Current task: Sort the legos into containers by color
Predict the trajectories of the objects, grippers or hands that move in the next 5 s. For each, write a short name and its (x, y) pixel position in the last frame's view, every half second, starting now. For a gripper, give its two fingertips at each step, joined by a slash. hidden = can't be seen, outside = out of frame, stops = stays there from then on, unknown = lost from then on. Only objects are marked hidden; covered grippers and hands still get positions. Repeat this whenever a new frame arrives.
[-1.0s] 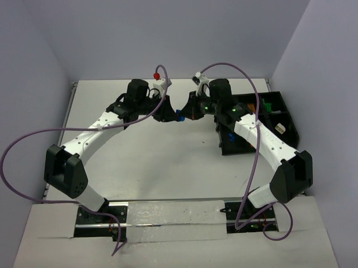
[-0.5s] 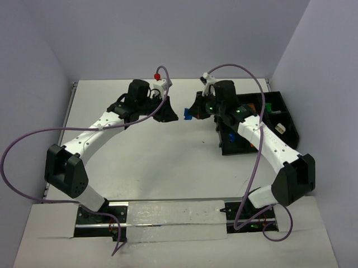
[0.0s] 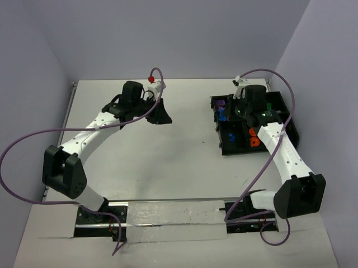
blue lego brick: (223, 114) (231, 126) (225, 135) stops
small orange lego piece: hidden hidden (169, 117) (166, 122) (168, 126) (170, 126) (170, 126) (175, 125) hidden hidden hidden
robot's left gripper: (170, 120)/(172, 121) (172, 121)/(173, 122) (170, 119)/(171, 119) (167, 120)/(167, 120) (170, 129)/(169, 129) (172, 131)/(171, 130) (172, 129)/(171, 128) (169, 126)/(166, 122) (149, 104)/(160, 106) (136, 108)/(151, 111) (134, 110)/(149, 113)
robot's right gripper: (224, 113)/(224, 113) (231, 124)/(232, 124) (224, 127)/(238, 124) (191, 114)/(199, 102) (175, 138)/(173, 119) (170, 137)/(168, 122) (167, 132)/(167, 124) (169, 130)/(169, 125) (216, 120)/(218, 116) (248, 129)/(252, 127) (254, 128)/(259, 127)

